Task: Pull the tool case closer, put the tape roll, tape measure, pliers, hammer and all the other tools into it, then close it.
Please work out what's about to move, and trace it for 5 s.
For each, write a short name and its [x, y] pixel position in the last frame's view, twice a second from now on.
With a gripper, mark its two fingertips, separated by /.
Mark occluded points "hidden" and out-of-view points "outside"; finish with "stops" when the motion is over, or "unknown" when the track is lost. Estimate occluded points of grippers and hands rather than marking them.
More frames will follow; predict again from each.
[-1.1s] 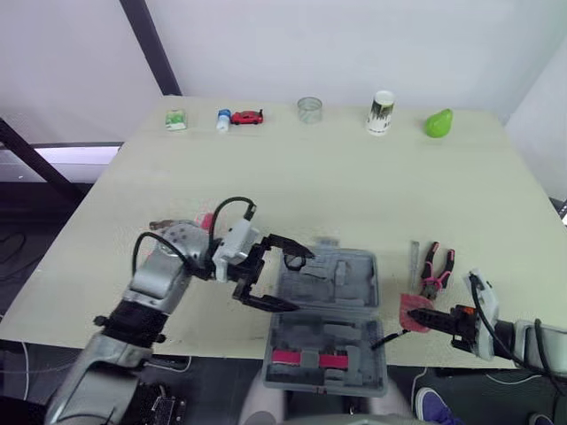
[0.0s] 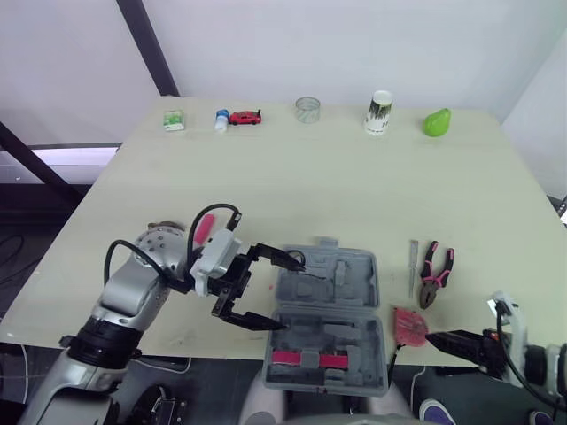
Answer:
pink tape measure: [410, 328] [410, 328] [410, 328] [410, 328] [395, 305] [380, 282] [365, 259] [356, 265] stops
left gripper: [305, 268]/[287, 327] [299, 271]/[280, 332] [299, 270]/[279, 331] [300, 272]/[280, 333] [288, 262]/[275, 320] [276, 253]/[271, 306] [264, 243]/[266, 293] [260, 241]/[263, 290] [261, 240]/[264, 289] [265, 240]/[268, 289] [267, 238]/[270, 287]
right gripper: [426, 335]/[427, 338] [425, 313]/[419, 358] [415, 305]/[409, 349] [408, 309]/[403, 350] [395, 290]/[390, 325] [382, 271]/[377, 300] [369, 251]/[364, 274] [357, 258]/[355, 278] [354, 258]/[352, 279] [358, 252]/[355, 274] [365, 239]/[363, 258]

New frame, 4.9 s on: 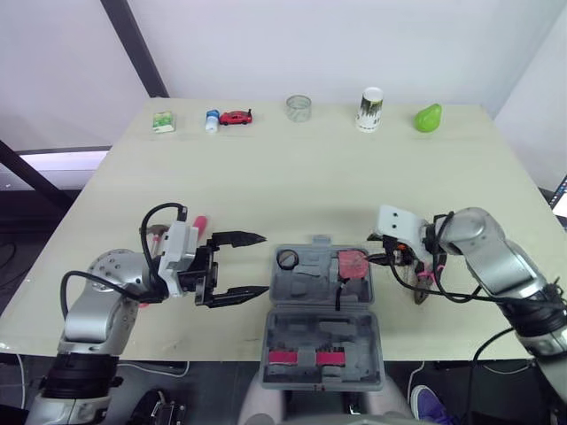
left gripper: [267, 238]/[270, 288] [267, 236]/[270, 285] [267, 234]/[270, 283] [262, 234]/[267, 280] [241, 239]/[253, 279] [175, 272]/[199, 296] [98, 316]/[134, 321] [108, 307]/[142, 314] [175, 247]/[202, 271] [224, 239]/[239, 275] [273, 230]/[275, 280]
right gripper: [367, 238]/[364, 258] [359, 244]/[356, 261] [352, 249]/[348, 265] [349, 252]/[345, 267] [369, 245]/[363, 258] [441, 270]/[421, 283] [526, 308]/[488, 321] [511, 301]/[474, 314] [461, 275]/[427, 286] [447, 277]/[418, 283] [434, 279]/[408, 280]

